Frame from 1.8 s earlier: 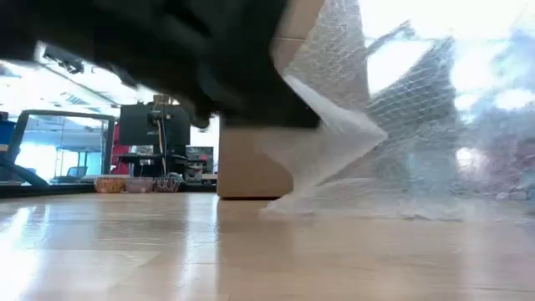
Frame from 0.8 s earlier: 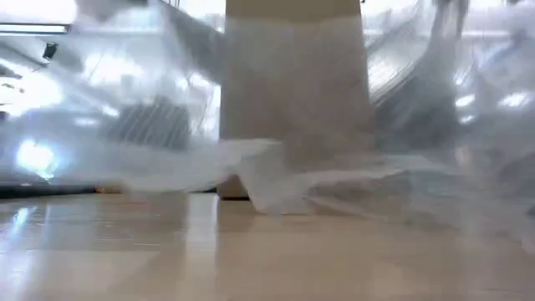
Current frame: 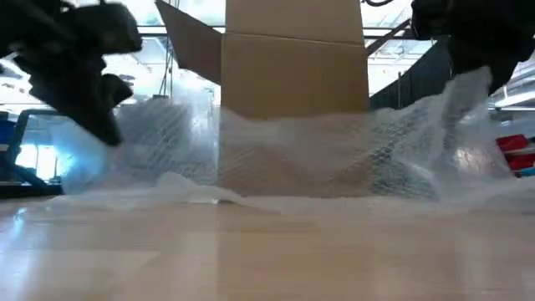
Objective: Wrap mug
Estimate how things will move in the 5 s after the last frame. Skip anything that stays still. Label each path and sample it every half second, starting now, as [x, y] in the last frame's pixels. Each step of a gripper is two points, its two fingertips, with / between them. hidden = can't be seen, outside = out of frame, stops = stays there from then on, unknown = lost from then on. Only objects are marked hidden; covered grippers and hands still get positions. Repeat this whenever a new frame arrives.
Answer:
clear bubble wrap sheet: [297, 161] [288, 167] [283, 169] [277, 172] [272, 174] [302, 150] [287, 160] [278, 181] [288, 186] [283, 193] [277, 195]
left gripper: [119, 140]/[113, 145] [109, 156]/[101, 161] [108, 155]/[100, 160] [106, 154]/[99, 159] [105, 152]/[98, 157] [37, 127]/[31, 131] [21, 116]/[18, 119] [76, 109]/[70, 111] [139, 104]/[133, 106] [160, 106]/[152, 107] [147, 95]/[135, 93]
right gripper: [476, 94]/[488, 94] [431, 61]/[436, 62] [420, 112]/[427, 114] [409, 162]/[417, 167] [399, 213]/[408, 219] [489, 29]/[498, 35] outside [501, 125]/[510, 128] [485, 103]/[494, 105] [502, 86]/[513, 88] [474, 60]/[486, 65]

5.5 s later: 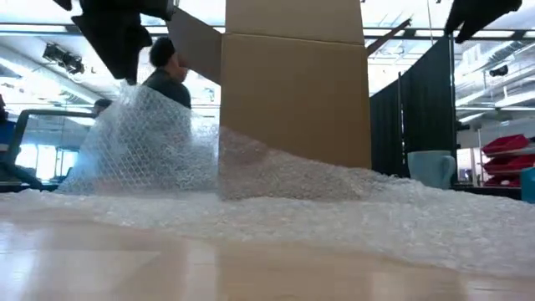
clear bubble wrap sheet: [272, 198] [274, 200] [277, 203] stops
light blue mug: [431, 171] [431, 171] [431, 171] [431, 171] [431, 171] [430, 171] [427, 171] [421, 168] [425, 163] [446, 135] [465, 121]
left gripper: [134, 84]/[118, 79] [167, 67]/[144, 62] [201, 49]/[170, 46] [234, 31]/[196, 29] [235, 52]/[229, 55] [234, 54]/[228, 57] [229, 56]/[223, 59] [216, 61]/[210, 64] [200, 63]/[194, 66] [170, 50]/[165, 54] [145, 78]/[133, 81]
right gripper: [446, 34]/[459, 43] [448, 65]/[464, 72] [450, 96]/[469, 102] [452, 127]/[474, 132] [435, 146]/[458, 154] [435, 156]/[452, 161] [436, 159]/[448, 162] [431, 159]/[441, 162] [434, 154]/[443, 156] [455, 121]/[465, 123] [477, 103]/[488, 106]

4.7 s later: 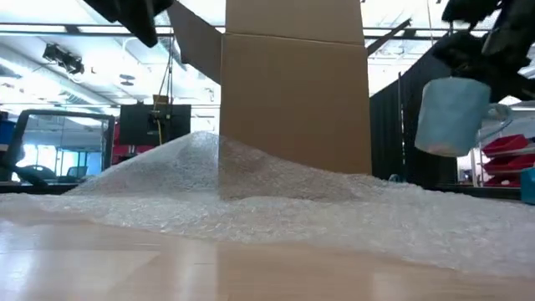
clear bubble wrap sheet: [280, 205] [279, 205] [277, 205] [275, 208] [269, 221] stops
light blue mug: [455, 118] [472, 124] [490, 129] [488, 117] [398, 58] [299, 88] [284, 121] [270, 153] [273, 128] [268, 150] [265, 153]
left gripper: [156, 43]/[150, 47] [137, 101]/[122, 103] [118, 158]/[94, 160] [89, 193]/[60, 196] [42, 132]/[20, 136] [63, 46]/[41, 47] [88, 44]/[72, 47] [112, 42]/[103, 48] [126, 43]/[120, 49] [129, 43]/[121, 48] [131, 44]/[124, 50]
right gripper: [464, 102]/[475, 105] [486, 103]/[496, 107] [509, 104]/[518, 108] [511, 89]/[520, 94] [423, 35]/[435, 42] [324, 66]/[338, 74] [308, 93]/[321, 100] [292, 121]/[305, 127] [298, 97]/[312, 105] [294, 120]/[308, 126] [287, 112]/[302, 126]

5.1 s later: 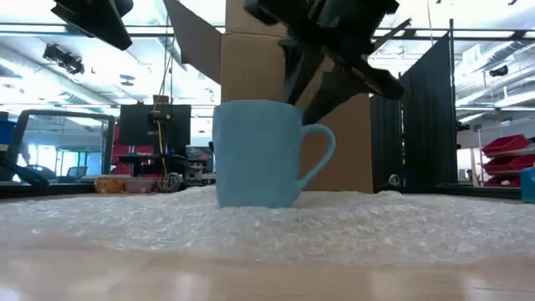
clear bubble wrap sheet: [269, 223] [269, 223] [269, 223] [271, 223] [288, 217] [320, 199] [328, 185] [330, 181] [331, 176] [336, 163] [336, 157]
left gripper: [131, 44]/[125, 50] [140, 40]/[135, 46] [145, 35]/[138, 41] [160, 33]/[154, 38] [178, 23]/[172, 29] [206, 9]/[186, 16] [313, 35]/[260, 47] [347, 51]/[338, 64] [363, 53]/[358, 62] [354, 49]/[349, 58] [320, 54]/[315, 62]
right gripper: [285, 110]/[301, 125] [433, 93]/[450, 94] [493, 178]/[507, 178] [479, 199]/[501, 199] [434, 172]/[447, 174] [369, 105]/[376, 109] [355, 63]/[362, 69] [369, 49]/[376, 55] [365, 33]/[372, 39] [355, 6]/[363, 13] outside

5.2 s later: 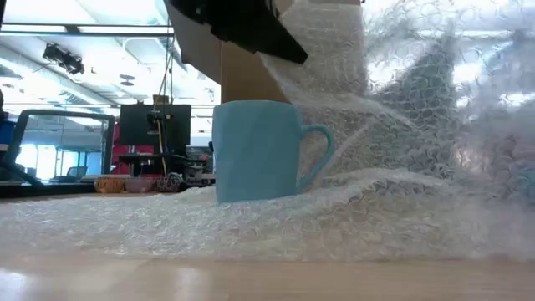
clear bubble wrap sheet: [336, 155] [336, 150] [332, 144] [334, 152] [327, 151] [308, 149] [290, 147] [267, 148] [242, 150] [230, 149] [212, 141]
left gripper: [307, 56]/[302, 64] [310, 53]/[305, 61] [311, 53]/[305, 60] [308, 56]/[303, 65] [301, 55]/[296, 63] [281, 51]/[276, 59] [262, 46]/[256, 54] [245, 41]/[239, 49] [229, 35]/[222, 43] [225, 33]/[217, 41] [180, 19]/[171, 26]
right gripper: outside outside outside outside outside outside outside outside outside [255, 3]/[264, 8] [243, 20]/[257, 27]

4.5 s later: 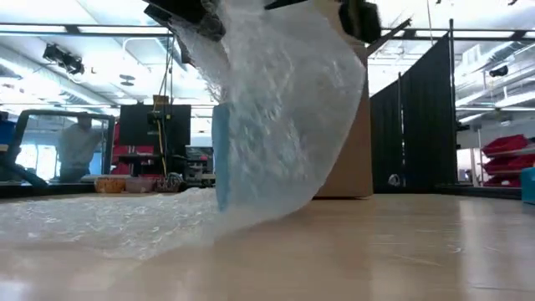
clear bubble wrap sheet: [230, 149] [212, 141] [208, 142] [204, 141] [203, 143] [201, 145] [201, 151] [200, 157] [198, 161] [205, 165] [222, 188]
light blue mug: [264, 154] [259, 155] [257, 155] [257, 155] [257, 155] [257, 155] [257, 155] [257, 155] [257, 156] [263, 156] [300, 156]
left gripper: [225, 33]/[217, 41] [180, 19]/[171, 26] [162, 18]/[153, 25] [138, 33]/[127, 38] [162, 36]/[144, 42] [185, 40]/[161, 46] [195, 54]/[169, 58] [199, 70]/[175, 72] [198, 54]/[182, 56] [167, 85]/[142, 96] [239, 128]/[225, 135]
right gripper: [255, 3]/[264, 8] [243, 20]/[257, 27] [233, 23]/[247, 28] [247, 47]/[268, 52] [248, 49]/[268, 55] [249, 52]/[269, 57] [247, 32]/[261, 37] [246, 18]/[254, 23] [253, 79]/[270, 83] [272, 85]/[287, 89] [313, 92]/[327, 95]

